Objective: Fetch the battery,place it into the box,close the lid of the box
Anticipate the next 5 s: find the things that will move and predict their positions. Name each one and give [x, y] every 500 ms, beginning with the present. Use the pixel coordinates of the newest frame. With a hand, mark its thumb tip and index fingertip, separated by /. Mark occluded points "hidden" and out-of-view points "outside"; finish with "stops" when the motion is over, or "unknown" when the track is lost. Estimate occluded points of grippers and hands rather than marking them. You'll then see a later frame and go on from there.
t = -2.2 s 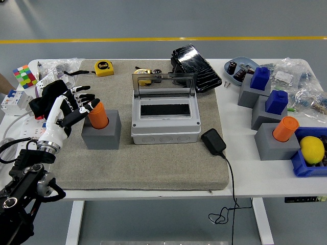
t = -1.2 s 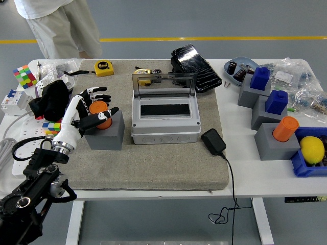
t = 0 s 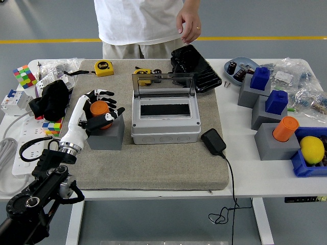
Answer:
orange cylindrical battery: [102, 115] [100, 115] [99, 114] [101, 110] [120, 98] [152, 101] [166, 105] [169, 106] [167, 108] [166, 109] [173, 110]
black and white robot hand: [124, 109]/[113, 94] [120, 104]/[109, 101] [116, 98]/[108, 103] [120, 94]/[110, 99] [147, 91]/[133, 93] [180, 107]/[169, 98] [190, 116]/[184, 102] [191, 122]/[191, 104] [190, 124]/[195, 106] [191, 121]/[197, 101] [189, 108]/[192, 83]
human hand with ring on the right: [180, 32]/[183, 40] [167, 60]/[167, 71] [161, 70]/[164, 87] [159, 72]/[164, 90] stops

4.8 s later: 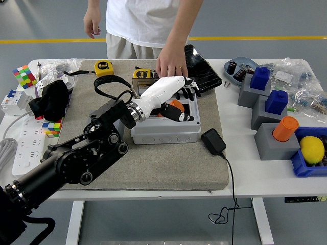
orange cylindrical battery: [171, 109] [176, 113] stops
tinted transparent box lid: [165, 87] [165, 87] [165, 87] [165, 91] [166, 104] [166, 107] stops
black and white robot hand: [194, 118]/[200, 95] [181, 92]/[180, 64] [175, 95]/[173, 64] [173, 106]/[170, 76] [176, 121]/[173, 92] [172, 110]/[167, 80] [133, 81]/[122, 56] [71, 68]/[56, 53] [50, 76]/[36, 64] [48, 77]/[34, 66] [50, 78]/[37, 67]
human hand with ring on the right: [157, 72]/[163, 90] [156, 72]/[162, 89] [156, 72]/[160, 90] [154, 72]/[158, 88] [153, 76]/[157, 89] [156, 75]/[158, 91] [141, 60]/[146, 69] [29, 9]/[26, 14] outside outside outside
human hand on the left: [96, 34]/[93, 38] [96, 33]/[94, 38] [97, 34]/[94, 39] [96, 35]/[93, 40] [96, 34]/[94, 39] [99, 32]/[96, 36] [83, 17]/[80, 21] outside outside outside outside

